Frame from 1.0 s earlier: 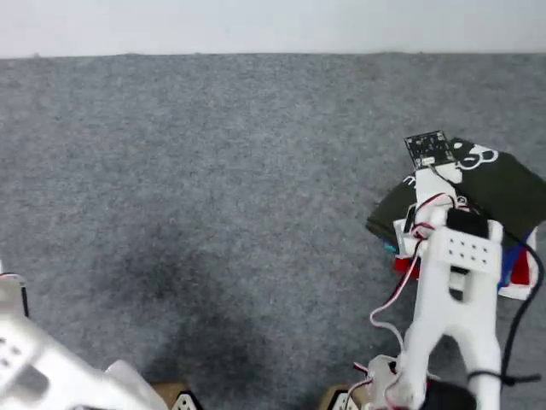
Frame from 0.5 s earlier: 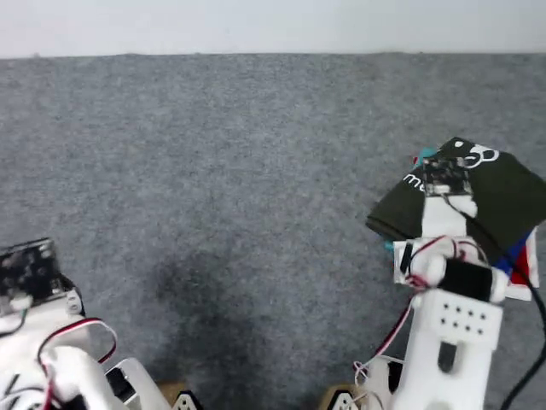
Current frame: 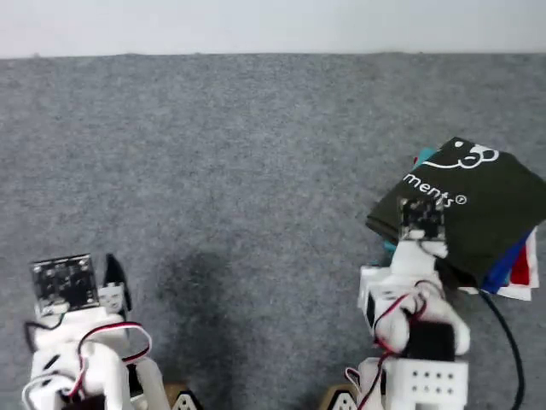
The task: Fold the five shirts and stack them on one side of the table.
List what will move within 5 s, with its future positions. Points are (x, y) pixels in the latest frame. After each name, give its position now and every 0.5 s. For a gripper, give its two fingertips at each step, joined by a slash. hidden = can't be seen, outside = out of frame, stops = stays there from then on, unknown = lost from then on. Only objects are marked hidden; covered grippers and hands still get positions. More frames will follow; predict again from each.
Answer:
left gripper: (109, 254)/(78, 270) (165, 253)/(147, 261) (167, 269)/(155, 271) (168, 276)/(159, 276) stops
right gripper: (418, 256)/(401, 255) (392, 273)/(381, 273) (383, 277)/(373, 278) stops

